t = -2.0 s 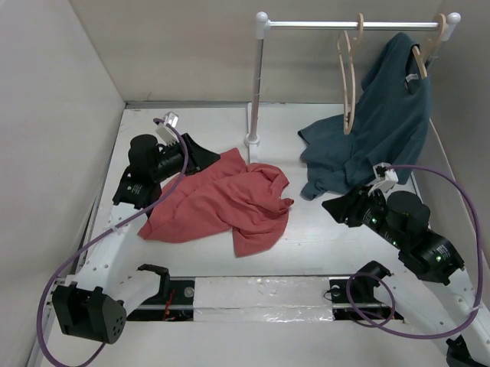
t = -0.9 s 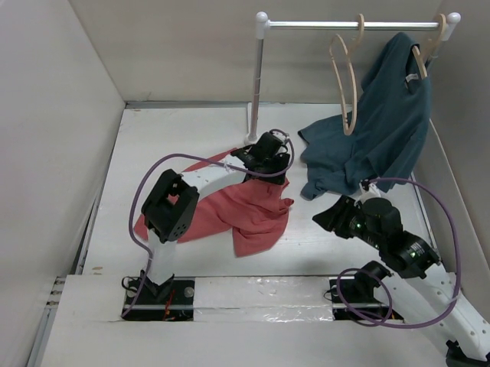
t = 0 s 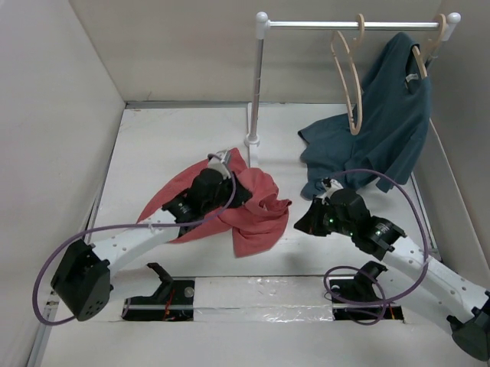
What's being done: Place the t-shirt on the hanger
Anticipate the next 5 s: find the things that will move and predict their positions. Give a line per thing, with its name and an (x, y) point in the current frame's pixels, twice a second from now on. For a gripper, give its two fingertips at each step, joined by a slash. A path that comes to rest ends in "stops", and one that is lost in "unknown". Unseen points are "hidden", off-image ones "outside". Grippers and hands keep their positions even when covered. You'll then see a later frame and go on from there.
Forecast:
robot's left gripper: (249, 193)/(249, 193) (241, 205)/(242, 205) (241, 203)/(247, 203) (238, 193)/(245, 193) (255, 189)/(263, 191) (255, 192)/(263, 193) (260, 193)/(262, 194) (257, 189)/(257, 189) (259, 188)/(259, 188) (267, 190)/(267, 190) (268, 194)/(268, 194)
robot's right gripper: (293, 224)/(294, 224) (279, 211)/(286, 211) (264, 202)/(276, 199) (260, 195)/(260, 195) (267, 177)/(267, 177) (271, 176)/(271, 176) (274, 173)/(274, 173) (277, 171)/(277, 171) (280, 174)/(282, 174) (301, 148)/(301, 148) (362, 55)/(388, 60)

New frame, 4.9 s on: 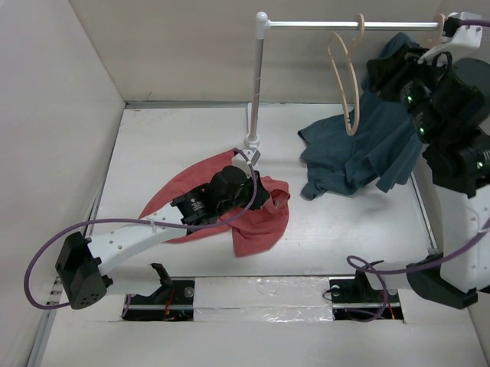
wooden hanger: (348, 78) (348, 76) (350, 77) (350, 74) (344, 106) (338, 177) (333, 209) (327, 211) (317, 209) (298, 199) (269, 174)
robot's left gripper: (268, 194)/(268, 194) (267, 196)/(267, 196) (268, 197)/(268, 197) (267, 196)/(267, 196) (264, 187)/(264, 187) (259, 174)/(259, 174) (263, 168)/(263, 168) (265, 167)/(265, 167) (264, 170)/(264, 170) (271, 158)/(271, 158) (266, 154)/(266, 154)
robot's right gripper: (367, 58)/(385, 61) (350, 73)/(371, 77) (349, 79)/(357, 80) (351, 75)/(352, 75) (352, 99)/(354, 99) (345, 189)/(346, 189) (343, 217)/(344, 216) (334, 216)/(335, 216) (323, 208)/(324, 208) (311, 209)/(312, 209) (292, 175)/(293, 174)

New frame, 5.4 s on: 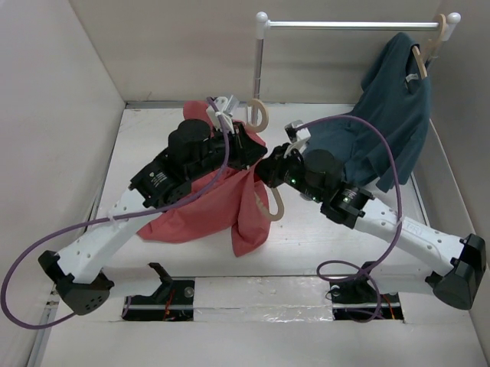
red t-shirt: (216, 190) (214, 162) (222, 156) (223, 161) (223, 163) (222, 163) (221, 163) (221, 163) (219, 160) (227, 165) (233, 198)
wooden hanger: (243, 153) (233, 124) (254, 118) (259, 125) (258, 129) (251, 133) (249, 136) (250, 136) (247, 127) (252, 117) (253, 150)
robot's left gripper: (266, 149)/(266, 149) (250, 142)/(252, 142) (205, 110)/(217, 106) (252, 104)/(271, 96) (257, 105)/(268, 98) (254, 104)/(256, 103) (253, 113)/(255, 112) (254, 114)/(256, 113) (253, 107)/(255, 106) (251, 88)/(252, 87) (254, 130)/(256, 129)
robot's right gripper: (252, 161)/(253, 161) (238, 135)/(239, 134) (263, 137)/(264, 136) (266, 149)/(267, 148) (263, 150)/(264, 149) (254, 154)/(255, 154) (286, 166)/(286, 166) (268, 207)/(280, 201) (266, 201)/(266, 201) (269, 240)/(269, 240) (274, 230)/(274, 230)

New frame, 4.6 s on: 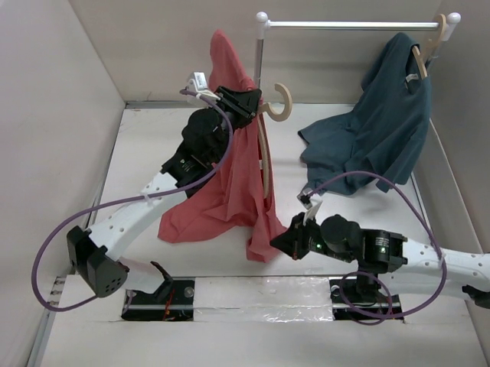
red t-shirt: (228, 166) (234, 203) (233, 217) (232, 219) (232, 219) (232, 219) (230, 218) (227, 217) (225, 216) (226, 214) (226, 210)
wooden hanger: (253, 116) (253, 155) (250, 189) (253, 203) (253, 203) (257, 203) (260, 204) (261, 204) (262, 205) (264, 204) (269, 203)
robot's left gripper: (253, 90)/(255, 89) (256, 138)/(257, 137) (254, 175)/(255, 174) (258, 181)/(259, 180) (258, 182)/(259, 180) (257, 181)/(260, 179) (240, 162)/(251, 153) (223, 147)/(236, 138) (225, 142)/(237, 132) (234, 135)/(234, 135) (219, 114)/(219, 114)
robot's right gripper: (271, 242)/(271, 242) (270, 232)/(270, 232) (259, 249)/(271, 244) (249, 232)/(257, 229) (250, 230)/(253, 230) (260, 232)/(261, 232) (262, 233)/(263, 233) (262, 234)/(263, 234) (262, 235)/(263, 235) (264, 234)/(265, 234) (275, 236)/(276, 236)

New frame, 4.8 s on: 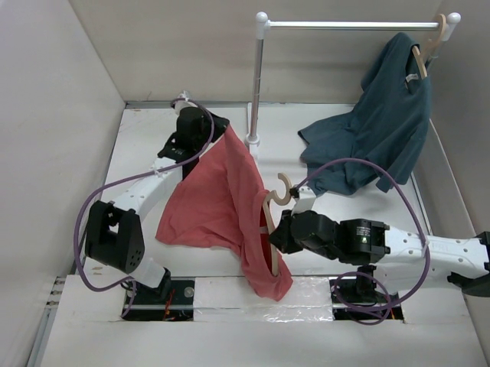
red t-shirt: (225, 211) (227, 207) (235, 201) (261, 198) (286, 192) (302, 183) (308, 193) (327, 184) (343, 152) (346, 149) (349, 149)
wooden hanger: (267, 205) (271, 199) (280, 179) (298, 159) (315, 134) (325, 115) (338, 121) (369, 98) (394, 68) (401, 70) (403, 74)
robot's left gripper: (226, 120)/(226, 120) (216, 118)/(216, 118) (204, 114)/(204, 114) (199, 100)/(199, 100) (200, 122)/(200, 122) (196, 95)/(196, 95) (202, 117)/(210, 113) (197, 118)/(205, 115) (202, 160)/(210, 160) (207, 167)/(215, 167) (205, 167)/(215, 167)
robot's right gripper: (269, 235)/(270, 235) (276, 236)/(277, 235) (290, 196)/(291, 196) (317, 179)/(318, 179) (334, 148)/(335, 148) (344, 147)/(345, 147) (363, 132)/(364, 132) (375, 99)/(377, 100) (402, 63)/(403, 64) (408, 73)/(409, 74) (399, 69)/(423, 86)

